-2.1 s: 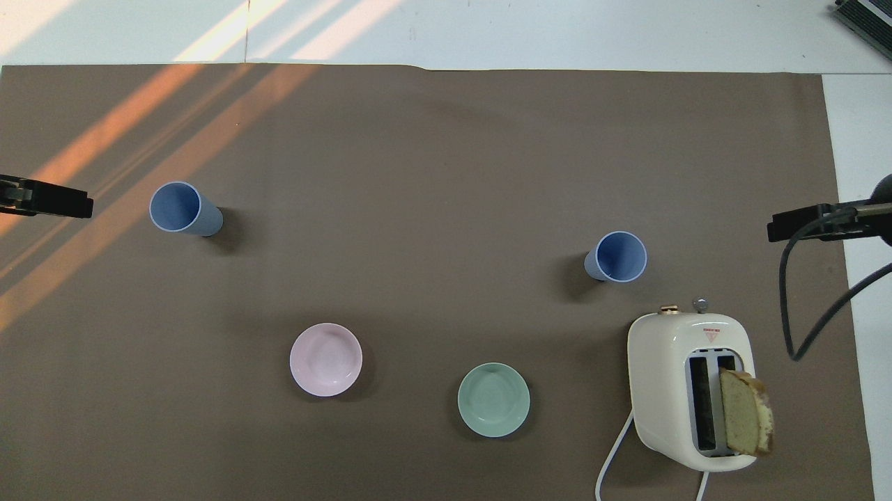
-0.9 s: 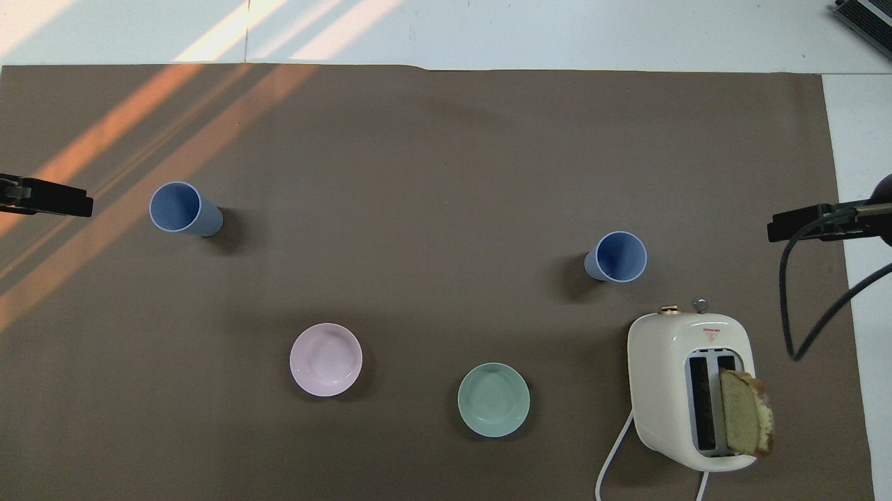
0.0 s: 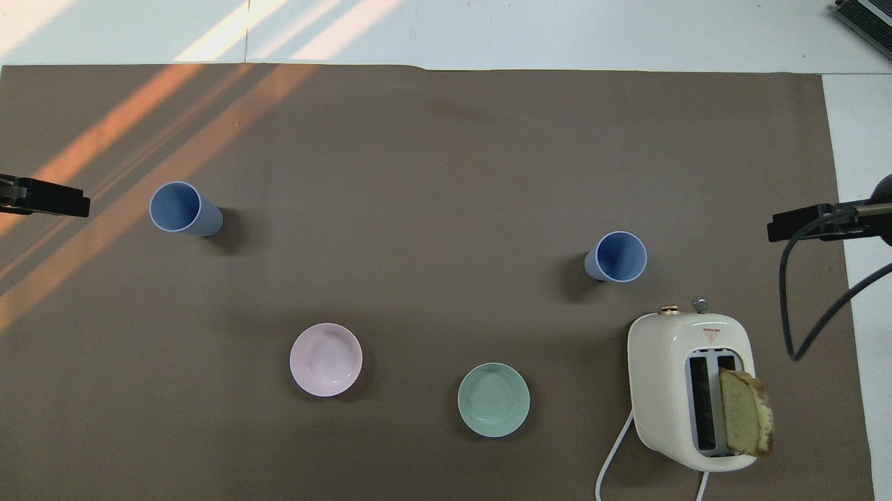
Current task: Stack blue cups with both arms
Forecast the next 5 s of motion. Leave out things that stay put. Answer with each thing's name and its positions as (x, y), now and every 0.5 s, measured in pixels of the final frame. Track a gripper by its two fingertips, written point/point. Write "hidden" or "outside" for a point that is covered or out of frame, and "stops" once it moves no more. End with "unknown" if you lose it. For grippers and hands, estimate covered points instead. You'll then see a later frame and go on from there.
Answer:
blue cup: (184, 209) (184, 209) (184, 209) (184, 209) (184, 209) (184, 209) (184, 209) (189, 210) (249, 218) (341, 240) (425, 277)
robot's left gripper: (77, 205)/outside (79, 209)/outside (79, 207)/outside (89, 197)/(9, 188) (110, 197)/(40, 188) (155, 193)/(98, 188) (171, 205)/(135, 202) (163, 209)/(161, 209) (185, 205)/(182, 205) (325, 236)/(323, 236) (407, 275)/(405, 275)

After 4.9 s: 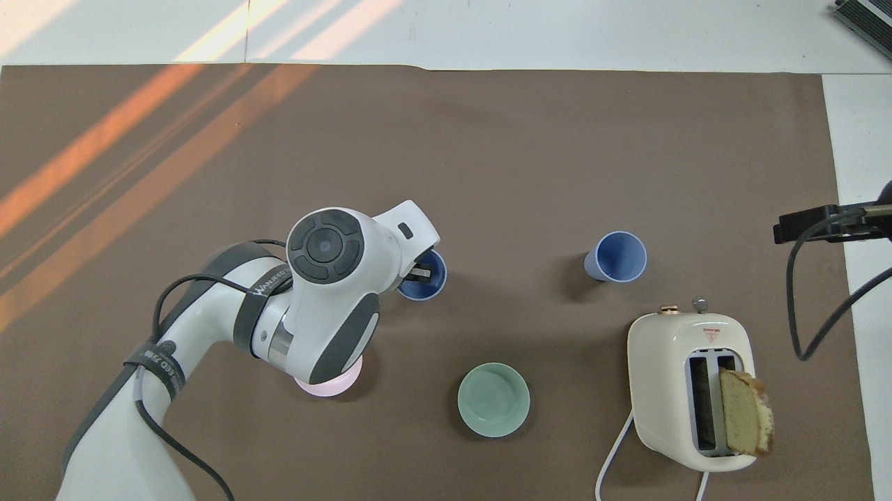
blue cup: (616, 257) (616, 257) (616, 257) (616, 257) (616, 257) (616, 257) (613, 256) (609, 252) (597, 233) (515, 227) (449, 250)
robot's left gripper: (398, 269)/(396, 269) (417, 277)/(401, 274) (425, 269)/(372, 263) (279, 232)/(217, 228) (111, 216)/(35, 209) (82, 222)/(4, 216) (85, 227)/(7, 221) (83, 231)/(4, 226) stops
robot's right gripper: (861, 230)/(783, 233) (856, 231)/(778, 234) (825, 231)/(752, 235) (707, 229)/(651, 236) (676, 240)/(625, 248) (662, 244)/(624, 250) (637, 248)/(635, 248) (634, 244)/(631, 244) (617, 218)/(615, 218) (514, 228)/(511, 227) (472, 248)/(469, 248)

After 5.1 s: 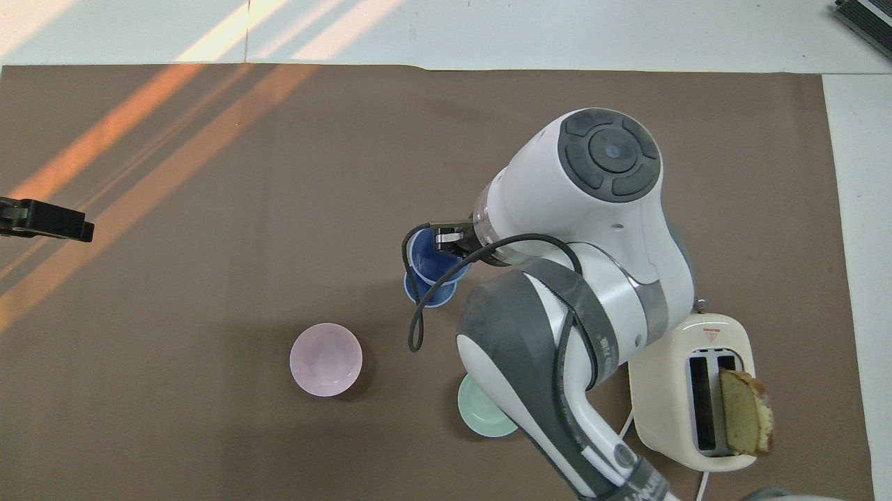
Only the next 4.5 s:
blue cup: (436, 259) (424, 271) (431, 274) stops
robot's right gripper: (472, 252)/(470, 252) (458, 269)/(455, 269) (463, 271)/(460, 271) (468, 270)/(455, 269) (489, 268)/(442, 265) (612, 239)/(548, 232) (819, 234)/(744, 240) outside/(818, 258) (864, 253)/(785, 252) (861, 253)/(782, 253)

